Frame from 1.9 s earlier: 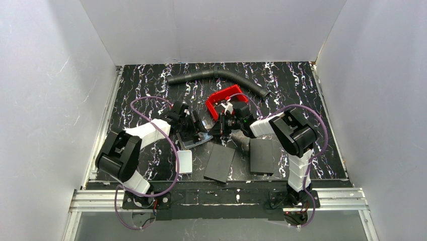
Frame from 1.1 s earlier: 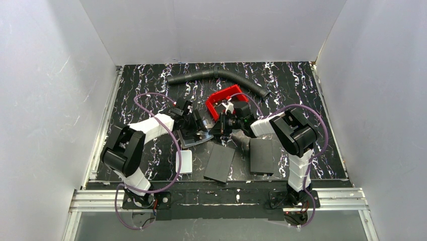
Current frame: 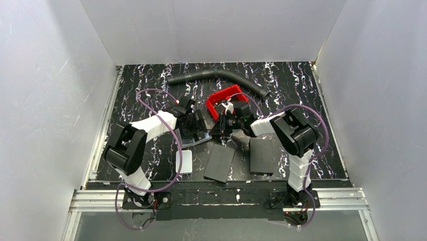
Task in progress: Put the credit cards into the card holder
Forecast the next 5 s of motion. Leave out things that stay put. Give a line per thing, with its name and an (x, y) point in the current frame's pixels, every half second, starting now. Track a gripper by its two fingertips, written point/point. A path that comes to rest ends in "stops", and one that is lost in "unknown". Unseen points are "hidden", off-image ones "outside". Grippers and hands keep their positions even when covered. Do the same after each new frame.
grey card holder: (195, 136) (195, 134) (195, 134) (193, 135) (190, 135) (210, 102) (217, 80) (201, 86) (196, 94) (192, 100) (193, 103)
robot's left gripper: (194, 136)/(206, 132) (198, 132)/(209, 128) (198, 132)/(210, 129) (187, 128)/(200, 124) (179, 140)/(189, 134) (175, 128)/(187, 123) (169, 104)/(179, 99) (186, 104)/(188, 94) (191, 101)/(191, 95) (192, 106)/(192, 100) (192, 108)/(192, 106)
robot's right gripper: (209, 133)/(211, 133) (209, 132)/(210, 132) (209, 131)/(210, 131) (208, 131)/(212, 131) (203, 132)/(207, 133) (200, 132)/(201, 132) (233, 92)/(233, 92) (227, 83)/(227, 83) (210, 93)/(210, 94) (199, 104)/(199, 104) (198, 108)/(198, 108)

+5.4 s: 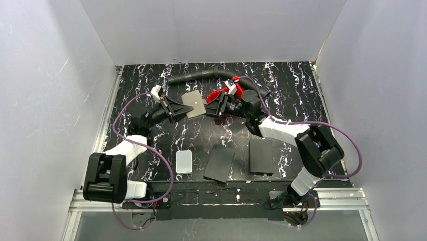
grey card holder: (193, 105) (193, 108) (194, 110) (197, 117) (201, 122) (202, 123) (203, 121) (203, 124) (203, 132) (203, 137) (204, 138)
robot's left gripper: (193, 109)/(193, 109) (193, 113)/(192, 113) (193, 117)/(193, 117) (195, 123)/(195, 122) (200, 129)/(200, 128) (200, 128)/(200, 128) (200, 126)/(200, 125) (202, 129)/(202, 128) (201, 136)/(202, 135) (201, 140)/(201, 140) (201, 141)/(201, 140)
robot's right gripper: (199, 109)/(201, 111) (206, 110)/(213, 110) (207, 111)/(216, 110) (215, 124)/(222, 109) (214, 132)/(214, 116) (211, 131)/(213, 117) (211, 128)/(213, 121) (214, 125)/(215, 122) (210, 134)/(210, 132) (203, 137)/(203, 133) (202, 128)/(210, 124)

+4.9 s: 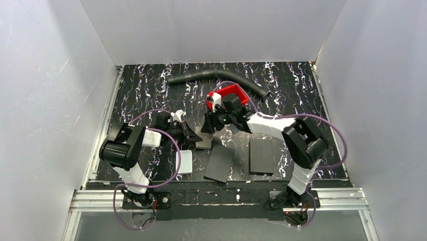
robot's right gripper: (201, 130)/(207, 126) (209, 127)/(220, 129) (203, 133)/(221, 133) (205, 133)/(216, 133) (209, 135)/(213, 134) (207, 135)/(213, 135) (206, 133)/(212, 133) (207, 134)/(210, 133) (208, 136)/(208, 136) stops

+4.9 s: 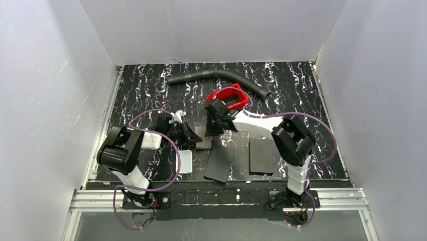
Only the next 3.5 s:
robot's left gripper: (201, 141)/(202, 141) (201, 141)/(202, 141) (201, 141)/(202, 141) (201, 142)/(201, 141) (201, 142)/(201, 142) (201, 142)/(201, 142) (202, 141)/(203, 140) (191, 139)/(196, 136)
robot's right gripper: (206, 135)/(206, 135) (205, 135)/(205, 135) (204, 136)/(204, 136) (204, 136)/(204, 136) (205, 138)/(205, 138) (206, 138)/(206, 138) (210, 128)/(220, 130) (216, 123)/(231, 122)

